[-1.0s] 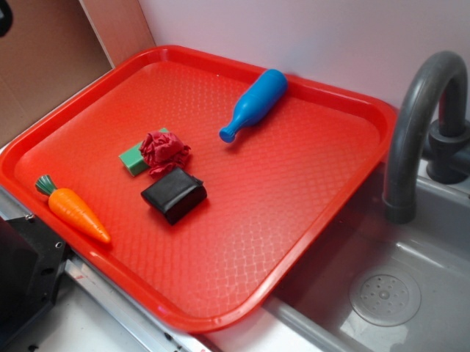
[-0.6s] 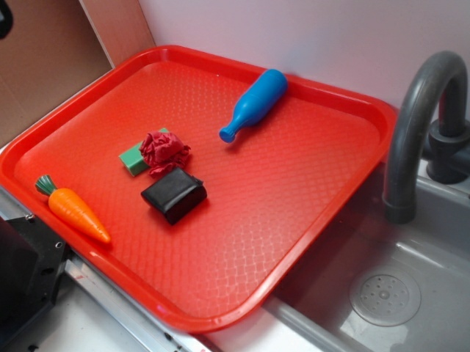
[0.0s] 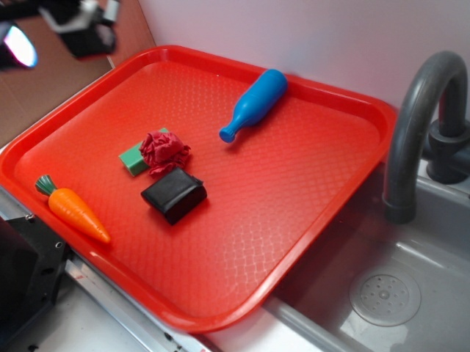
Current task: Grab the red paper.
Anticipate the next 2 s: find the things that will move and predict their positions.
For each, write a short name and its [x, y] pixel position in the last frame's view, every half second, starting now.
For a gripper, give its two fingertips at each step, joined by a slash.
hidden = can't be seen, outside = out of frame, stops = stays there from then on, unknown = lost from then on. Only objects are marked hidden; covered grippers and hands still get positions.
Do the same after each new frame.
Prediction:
robot's right gripper: [50, 81]/[114, 67] [112, 118]/[169, 98] [133, 145]/[186, 129] [148, 172]/[199, 158] [147, 167]/[189, 157]

